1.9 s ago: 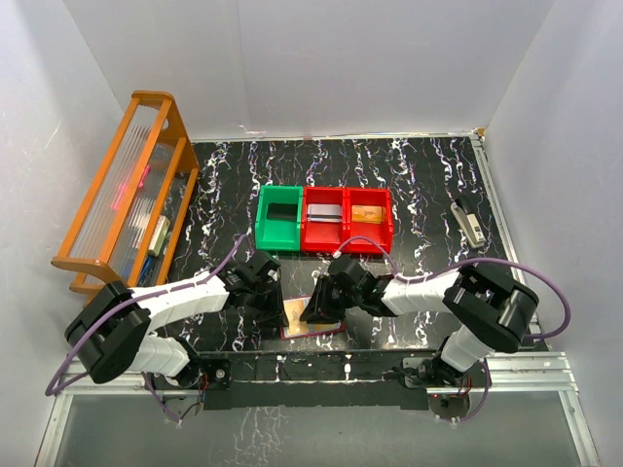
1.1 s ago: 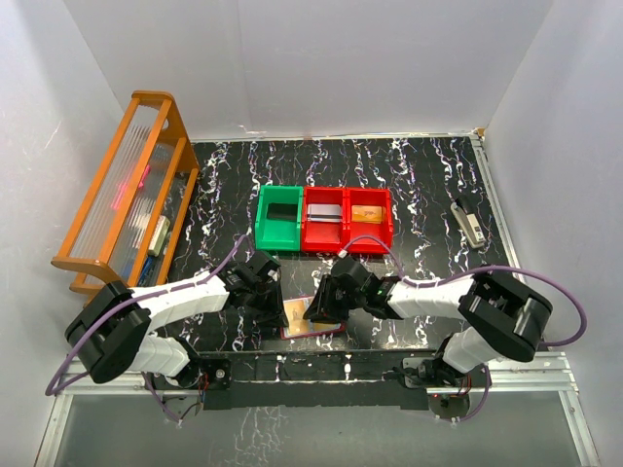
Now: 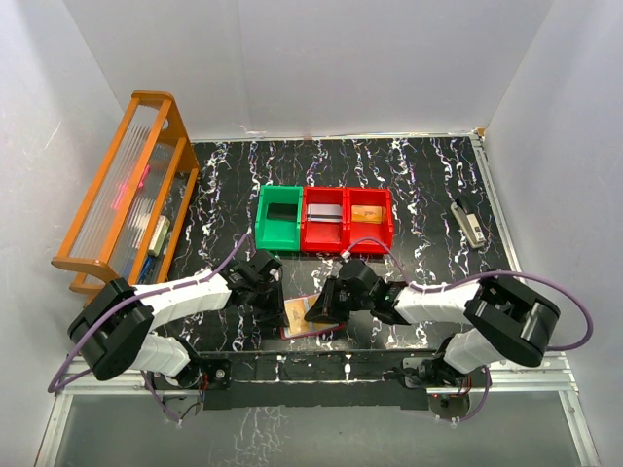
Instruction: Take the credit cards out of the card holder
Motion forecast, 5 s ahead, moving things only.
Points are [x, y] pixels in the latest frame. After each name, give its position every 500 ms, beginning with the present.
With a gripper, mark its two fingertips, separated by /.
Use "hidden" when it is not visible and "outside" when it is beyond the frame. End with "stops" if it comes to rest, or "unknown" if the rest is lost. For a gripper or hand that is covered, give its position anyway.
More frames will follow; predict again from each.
gold credit card: [297, 316] [297, 316] [297, 316] [298, 317] [306, 317] [312, 315] [317, 317] [317, 317] [315, 316] [315, 315] [320, 306]
robot's left gripper: [287, 324]/[288, 324] [288, 324]/[288, 324] [288, 324]/[288, 324] [288, 324]/[288, 324] [290, 324]/[291, 324] [288, 323]/[289, 323] [292, 312]/[301, 310] [305, 320]/[307, 320] [303, 322]/[303, 322] stops
robot's right gripper: [306, 317]/[306, 317] [309, 316]/[309, 316] [298, 319]/[305, 321] [304, 321]/[304, 321] [312, 319]/[312, 319] [317, 315]/[317, 315] [325, 322]/[325, 322] [323, 321]/[323, 321] [317, 318]/[320, 320] [314, 316]/[314, 316] [321, 306]/[321, 306]

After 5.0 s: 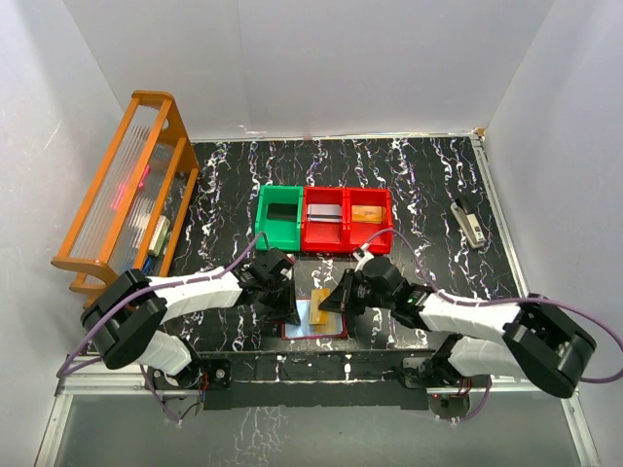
gold credit card: [320, 306] [338, 283] [355, 260] [370, 224] [378, 224] [371, 215] [368, 215] stops
robot's left gripper: [299, 323]/[299, 323] [289, 318]/[299, 317] [268, 276]/[299, 274] [216, 259]/[248, 250] [202, 259]/[233, 249] [206, 257]/[237, 250] [206, 254]/[237, 247] [207, 254]/[238, 247] [209, 253]/[239, 247] [211, 254]/[241, 248] [250, 266]/[271, 260]
robot's right gripper: [321, 306]/[321, 306] [334, 290]/[334, 290] [356, 262]/[356, 262] [370, 225]/[370, 225] [379, 218]/[379, 218] [373, 208]/[373, 208] [366, 209]/[366, 209] [359, 205]/[359, 205] [359, 215]/[360, 210] [358, 200]/[363, 191] [339, 240]/[347, 240]

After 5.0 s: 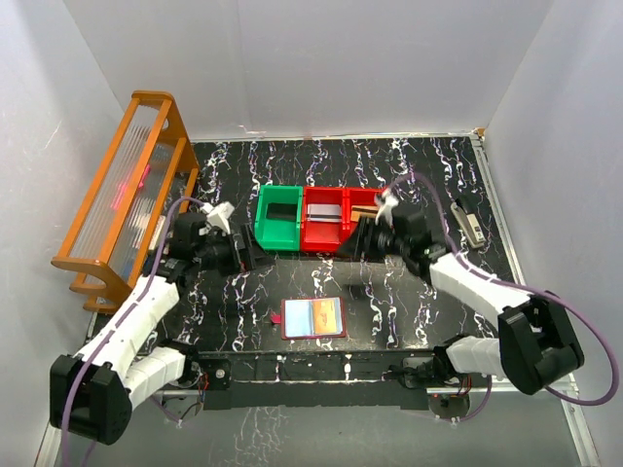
robot's left gripper: [254, 267]/[274, 262] [290, 303]/[308, 299] [299, 309]/[314, 304] [308, 314]/[316, 311] [314, 316]/[317, 315] [314, 316]/[314, 316] [313, 314]/[313, 314] [311, 316]/[314, 315] [314, 318]/[319, 316] [313, 317]/[313, 317] [307, 317]/[307, 317]
robot's right gripper: [338, 248]/[346, 249] [333, 295]/[338, 298] [332, 308]/[336, 310] [333, 309]/[335, 310] [333, 311]/[335, 312] [333, 311]/[336, 312] [333, 307]/[336, 309] [331, 311]/[335, 313] stops

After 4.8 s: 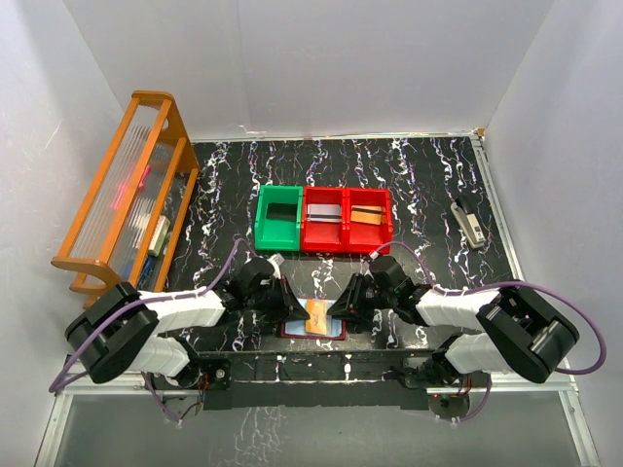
gold credit card: [316, 317] [313, 318] [313, 318] [316, 318] [312, 317] [306, 316] [295, 309] [290, 302] [297, 295] [309, 291] [321, 288]
robot's left gripper: [309, 316]/[309, 316] [306, 318]/[306, 318] [306, 318]/[306, 318] [309, 319]/[311, 318] [314, 318]/[314, 318] [305, 315]/[305, 315] [291, 305]/[291, 305] [287, 304]/[287, 304] [296, 297]/[296, 297] [312, 286]/[312, 286] [320, 288]/[320, 288]
robot's right gripper: [330, 313]/[333, 315] [331, 310]/[335, 313] [321, 307]/[326, 309] [322, 315]/[326, 318] [321, 315]/[326, 318] [322, 314]/[326, 317] [312, 300]/[317, 303] [313, 313]/[319, 315] [325, 284]/[339, 288] [342, 274]/[351, 278] [333, 279]/[335, 279]

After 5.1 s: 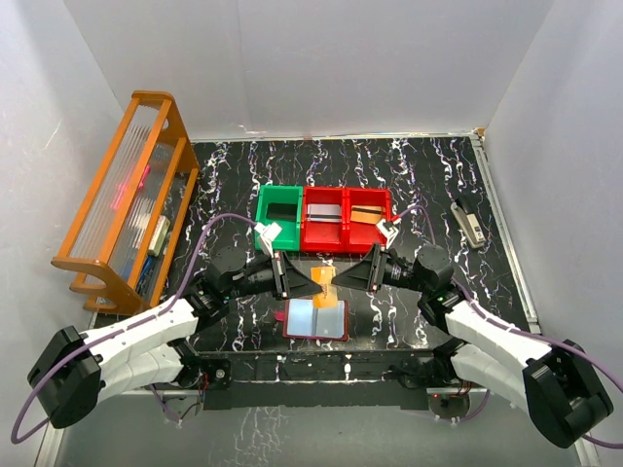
gold credit card: [324, 287] [325, 287] [326, 287] [337, 252] [350, 238] [362, 231] [369, 224] [369, 227] stops
robot's left gripper: [321, 288]/[321, 288] [322, 287]/[322, 287] [323, 287]/[323, 287] [293, 276]/[314, 276] [244, 271]/[274, 269] [222, 257]/[253, 256] [217, 253]/[248, 254] [217, 250]/[248, 252] [218, 250]/[249, 252] [220, 251]/[251, 253] [222, 252]/[253, 255]
robot's right gripper: [333, 279]/[334, 280] [332, 284]/[332, 284] [333, 286]/[333, 286] [339, 257]/[339, 257] [368, 233]/[368, 233] [370, 231]/[370, 231] [369, 223]/[369, 223] [372, 202]/[372, 202] [361, 197]/[367, 192] [357, 223]/[369, 222] [355, 221]/[378, 221]

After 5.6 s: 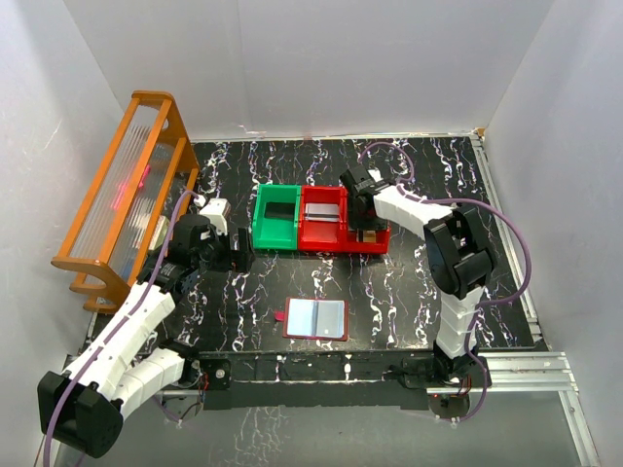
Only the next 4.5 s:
robot's left gripper: [224, 253]/[254, 256] [224, 253]/[254, 257] [225, 254]/[255, 257] [226, 255]/[256, 258] [242, 260]/[269, 262] [281, 296]/[302, 297] [284, 314]/[302, 314] [286, 323]/[292, 323] stops
robot's right gripper: [359, 230]/[374, 229] [357, 230]/[376, 230] [356, 229]/[367, 229] [351, 200]/[364, 200] [348, 256]/[359, 259] [330, 310]/[337, 313] [332, 311]/[338, 314] [332, 313]/[339, 316] [330, 313]/[335, 316] [321, 304]/[326, 307]

